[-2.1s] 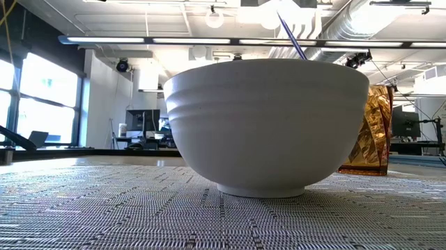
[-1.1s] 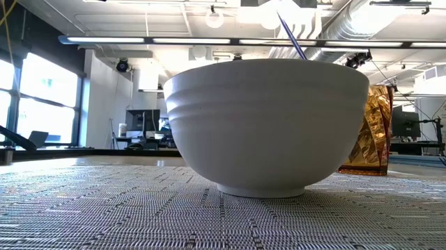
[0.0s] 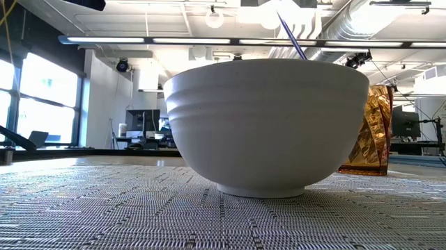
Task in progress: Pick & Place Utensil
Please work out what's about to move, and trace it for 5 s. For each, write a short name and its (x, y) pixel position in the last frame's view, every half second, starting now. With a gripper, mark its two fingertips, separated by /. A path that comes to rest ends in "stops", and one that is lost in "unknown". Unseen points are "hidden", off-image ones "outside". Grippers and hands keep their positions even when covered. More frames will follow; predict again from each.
thin green-handled utensil: hidden hidden hidden (337, 62) (331, 88) (351, 94) stops
robot's left gripper: outside outside (96, 3)/outside (94, 7)/outside (95, 6)/outside (95, 6)/outside (88, 2)/outside (92, 2)/outside stops
robot's right gripper: outside outside (365, 20)/(365, 21) (289, 85)/(289, 85) (273, 110)/(274, 111) (265, 55)/(272, 66) outside/(386, 5) outside outside outside outside

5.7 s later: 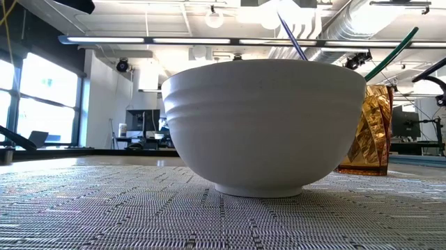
thick teal-handled utensil: hidden hidden hidden hidden hidden hidden hidden hidden (348, 57) (344, 73) (338, 82)
robot's right gripper: outside outside outside outside outside outside outside outside (275, 46)/(276, 46) (278, 74)/(278, 74) (268, 87)/(273, 92)

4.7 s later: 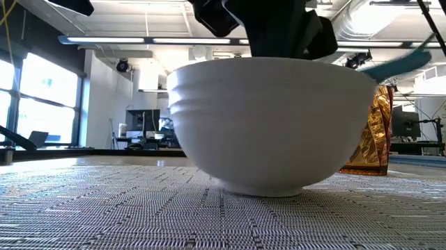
thin green-handled utensil: (360, 97) (348, 96) stops
robot's left gripper: (91, 5)/outside (91, 5)/outside (91, 6)/outside (87, 9)/outside outside (154, 21)/(146, 8) (162, 59)/(161, 53) (146, 64)/(144, 57) (134, 80)/(137, 75) (124, 79)/(124, 72) (122, 72)/(115, 62)
robot's right gripper: (271, 92)/(272, 92) (264, 86)/(273, 94) (266, 14)/(266, 24) outside outside outside (353, 36)/(352, 36) (349, 54)/(349, 54) stops

